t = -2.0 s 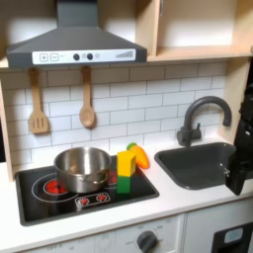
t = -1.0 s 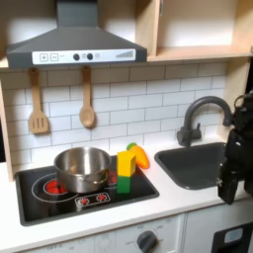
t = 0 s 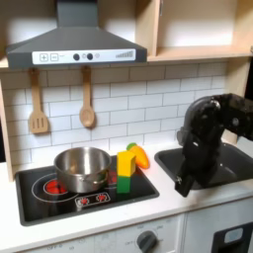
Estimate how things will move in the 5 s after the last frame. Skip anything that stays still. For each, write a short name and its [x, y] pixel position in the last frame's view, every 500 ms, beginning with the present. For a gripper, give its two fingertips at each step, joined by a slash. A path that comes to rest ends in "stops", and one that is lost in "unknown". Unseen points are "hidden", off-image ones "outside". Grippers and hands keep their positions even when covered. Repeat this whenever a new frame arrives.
gripper: [181, 192]/[197, 183] [169, 162]/[177, 157] [165, 156]/[165, 156] [159, 153]/[159, 153] [141, 137]/[141, 137] [131, 121]/[131, 121] [130, 109]/[130, 109] [122, 105]/[127, 102] [116, 109]/[132, 98] [116, 109]/[133, 97] [109, 112]/[127, 101]

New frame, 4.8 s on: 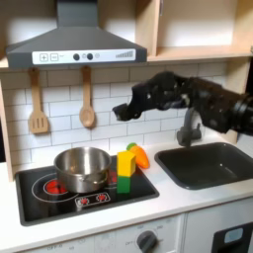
gripper: [114, 113]/[133, 101] [98, 110]/[116, 99] [81, 75]/[90, 71] [82, 68]/[82, 68] [81, 70]/[81, 70] [83, 63]/[83, 63] [85, 53]/[85, 53] [85, 53]/[85, 53] [87, 60]/[87, 60] [97, 72]/[97, 72] [117, 87]/[117, 87]

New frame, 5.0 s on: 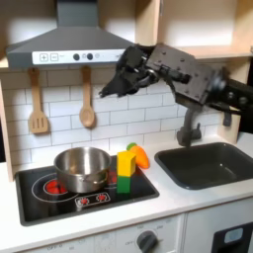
gripper: [117, 87]/[117, 87] [111, 90]/[124, 85] [105, 92]/[129, 83] [105, 96]/[129, 86] [115, 119]/[139, 109] [133, 134]/[158, 124] [139, 139]/[166, 130] [121, 136]/[143, 130] [104, 142]/[122, 133] [111, 139]/[130, 130] [124, 140]/[143, 131]

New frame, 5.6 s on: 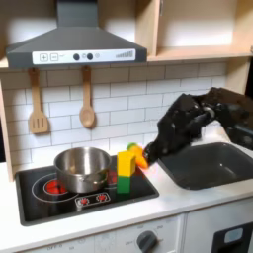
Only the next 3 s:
gripper: [148, 160]/[169, 149] [166, 165]/[189, 155] [166, 165]/[188, 156] [164, 167]/[188, 158] [160, 167]/[184, 160] stops

